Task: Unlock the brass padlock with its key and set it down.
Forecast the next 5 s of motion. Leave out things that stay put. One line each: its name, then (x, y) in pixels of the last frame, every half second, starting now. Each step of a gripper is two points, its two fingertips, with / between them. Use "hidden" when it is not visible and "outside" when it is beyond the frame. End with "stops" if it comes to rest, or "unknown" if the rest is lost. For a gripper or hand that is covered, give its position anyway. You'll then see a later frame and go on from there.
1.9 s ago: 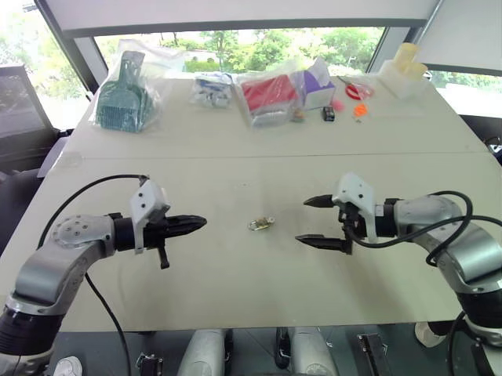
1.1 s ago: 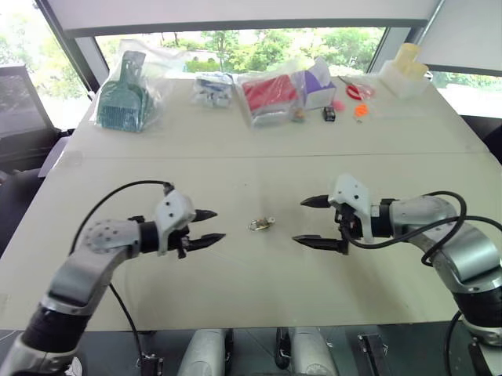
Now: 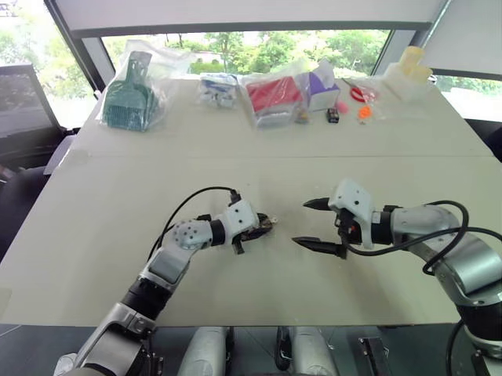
brass padlock: (261, 224) (249, 214) (246, 211) (246, 210) (246, 209) (244, 208) (243, 213) (240, 211) (239, 210) (237, 209) (235, 207)
small silver key: (273, 220) (262, 210) (260, 207) (259, 206) (259, 207) (258, 207) (256, 212) (253, 210) (252, 208) (251, 206) (249, 205)
left gripper: (268, 216)/(272, 227) (256, 207)/(260, 217) (253, 204)/(257, 214) (253, 203)/(256, 213) (253, 202)/(256, 213) (252, 201)/(255, 212) (252, 206)/(253, 219) (250, 204)/(251, 216) (247, 204)/(249, 214) (245, 203)/(247, 212) (243, 202)/(245, 211)
right gripper: (303, 204)/(292, 239) (281, 190)/(273, 227) (265, 196)/(264, 211) (260, 201)/(261, 208) (256, 195)/(255, 212) (255, 205)/(255, 208) (253, 210)/(254, 214) (250, 202)/(251, 212) (248, 191)/(249, 213) (246, 179)/(247, 213) (245, 181)/(247, 211)

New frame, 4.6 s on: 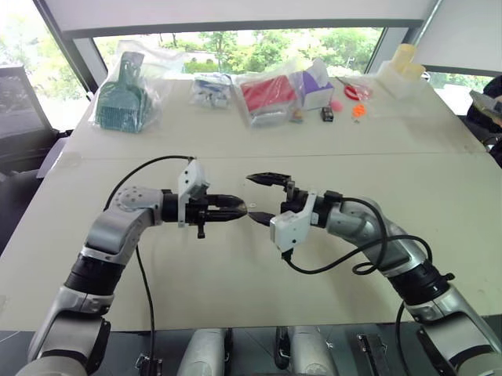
left gripper: (245, 203)/(247, 211) (242, 202)/(245, 211) (240, 203)/(241, 212) (240, 199)/(242, 211) (240, 196)/(242, 213) (239, 193)/(242, 215) (233, 194)/(236, 213) (231, 202)/(231, 204) (226, 207)/(226, 209) (218, 209)/(218, 211) (208, 212)/(209, 214)
right gripper: (246, 177)/(247, 213) (245, 182)/(247, 210) (245, 187)/(248, 207) (242, 193)/(245, 208) (238, 198)/(240, 208) (234, 203)/(236, 208) (234, 203)/(236, 209) (234, 204)/(236, 209) (235, 204)/(237, 209) (239, 202)/(241, 208) (244, 200)/(247, 206)

